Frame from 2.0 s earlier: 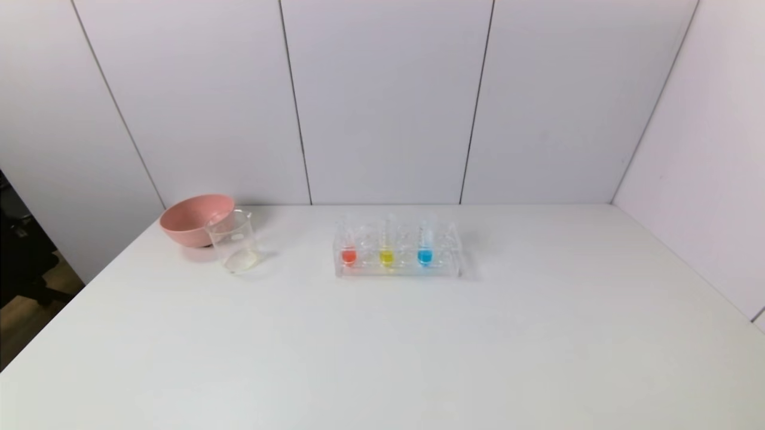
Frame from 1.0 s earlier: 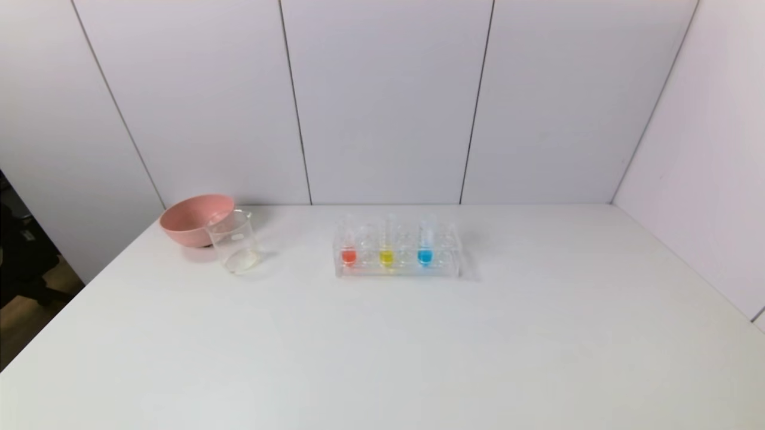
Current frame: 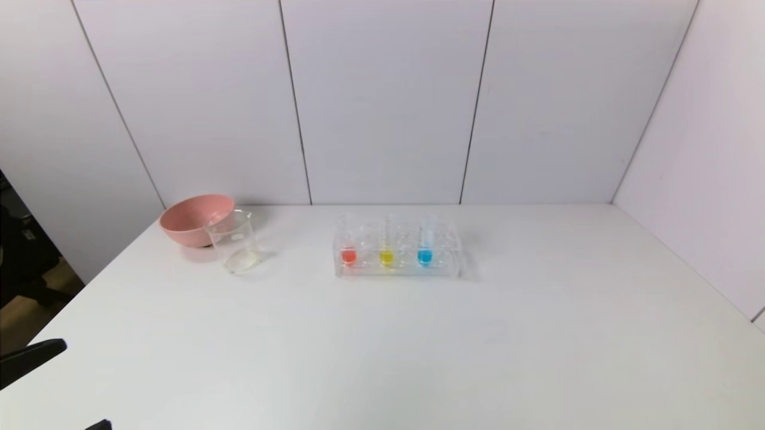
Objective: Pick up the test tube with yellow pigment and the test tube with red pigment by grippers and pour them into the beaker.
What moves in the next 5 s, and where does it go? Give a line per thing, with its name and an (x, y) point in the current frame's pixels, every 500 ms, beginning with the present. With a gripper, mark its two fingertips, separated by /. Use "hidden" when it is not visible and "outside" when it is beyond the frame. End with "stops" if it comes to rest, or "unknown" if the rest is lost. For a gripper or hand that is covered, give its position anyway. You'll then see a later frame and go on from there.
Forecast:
robot's left gripper: (72, 338)/(108, 399) (207, 275)/(247, 299) (291, 238)/(344, 244) (297, 228)/(353, 229) (312, 232)/(364, 234) (321, 228)/(371, 229) (326, 227)/(369, 228) (341, 228)/(353, 228) (342, 220)/(353, 220) (334, 188)/(346, 188) (300, 168)/(315, 168)

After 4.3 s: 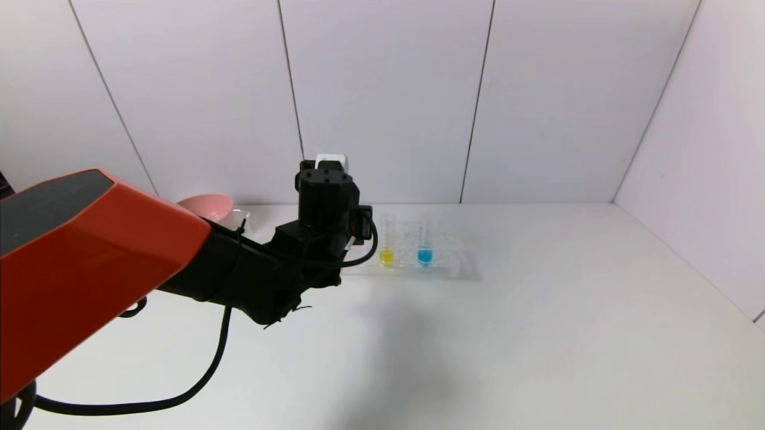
test tube with red pigment: hidden hidden hidden (168, 237) (145, 225) (152, 216) (170, 208) (180, 208) (182, 212) (174, 210) (176, 208)
robot's left gripper: (338, 200)/(351, 201) (323, 177)/(336, 177) (245, 173)/(261, 172) (149, 219)/(166, 218) (118, 206)/(132, 204) (152, 200)/(162, 202) (172, 195)/(180, 201) (186, 195)/(192, 203) (191, 199)/(195, 208) (178, 195)/(182, 206) (188, 196)/(192, 207)

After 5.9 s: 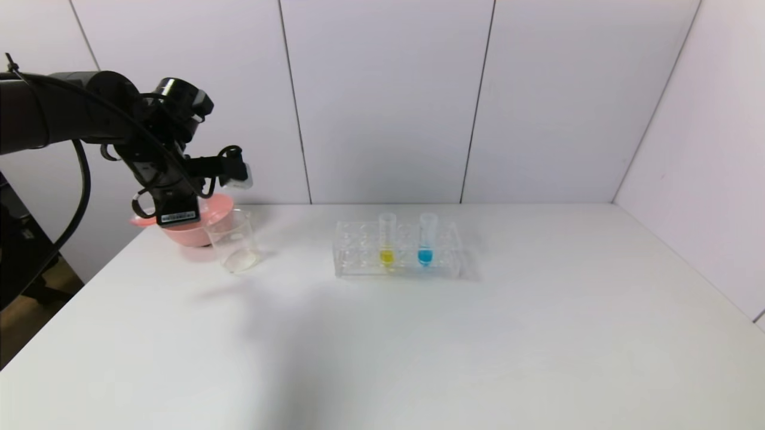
test tube with red pigment: (171, 211) (170, 209) (170, 207) (173, 206) (179, 203) (194, 196) (207, 190) (196, 181) (164, 183) (140, 187) (164, 193)
robot's left gripper: (186, 202)/(188, 213) (184, 204)/(186, 215) (183, 202)/(184, 214) (182, 197)/(183, 209) (184, 197)/(184, 209) (192, 192)/(194, 204) (223, 159)/(231, 165) (193, 153)/(203, 153) (137, 185)/(149, 184) (129, 172)/(141, 172) (162, 174)/(172, 173)

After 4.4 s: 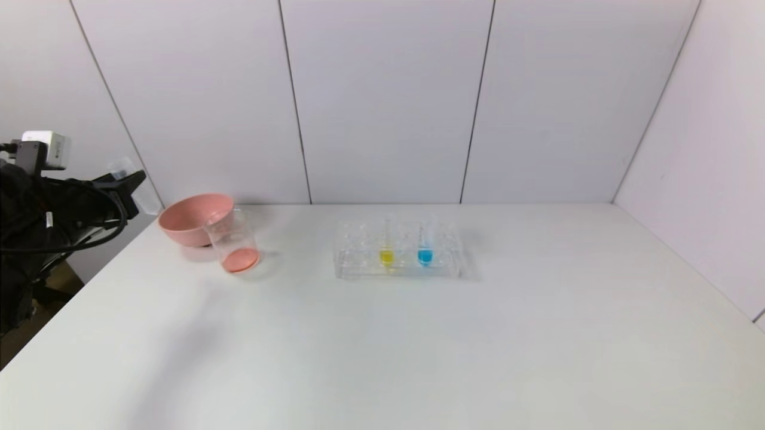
test tube with red pigment: (135, 186) (159, 192) (183, 197) (187, 217) (195, 223) stops
robot's left gripper: (125, 175)/(137, 175) (155, 171)/(166, 171) (177, 179)/(186, 179) (174, 181)/(196, 181) (163, 176)/(205, 175) (166, 183)/(209, 184) (249, 220)/(286, 240) (306, 234)/(364, 245) (329, 239)/(388, 240) (348, 239)/(403, 239) (353, 226)/(404, 226)

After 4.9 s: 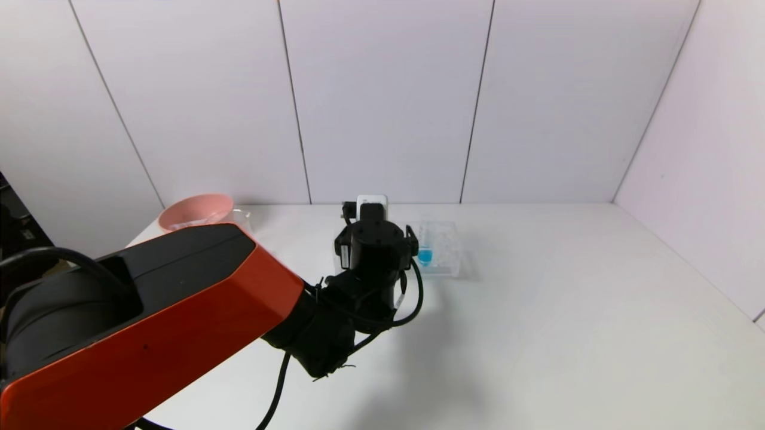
test tube with yellow pigment: hidden hidden hidden hidden hidden hidden hidden (268, 214) (208, 219) (149, 216) (149, 201)
robot's left gripper: (353, 228)/(405, 227) (354, 221)/(402, 221) (360, 221)/(399, 221) (374, 221)/(387, 221) (375, 215)/(388, 215) (381, 183)/(395, 183) (377, 173)/(392, 173) (324, 188)/(339, 191) (206, 197)/(217, 200) (157, 195)/(166, 199) (165, 186)/(172, 191)

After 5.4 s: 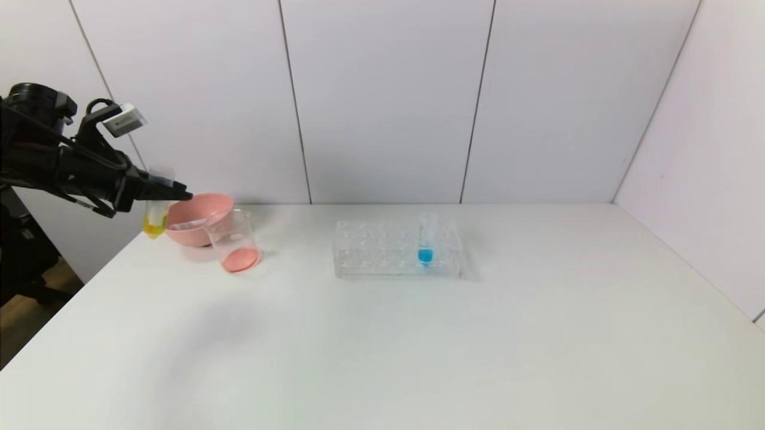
test tube with yellow pigment: (158, 202) (178, 214) (178, 222) (168, 220) (174, 219) (178, 215) (176, 211) (173, 208) (175, 208) stops
robot's left gripper: (179, 188)/(183, 193) (200, 204)/(204, 212) (199, 215)/(202, 225) (189, 212)/(192, 224) (195, 211)/(198, 222) (197, 208)/(199, 220) (195, 206)/(197, 219) (190, 204)/(191, 217) (190, 205)/(191, 218) (188, 203)/(188, 216) (192, 198)/(191, 211)

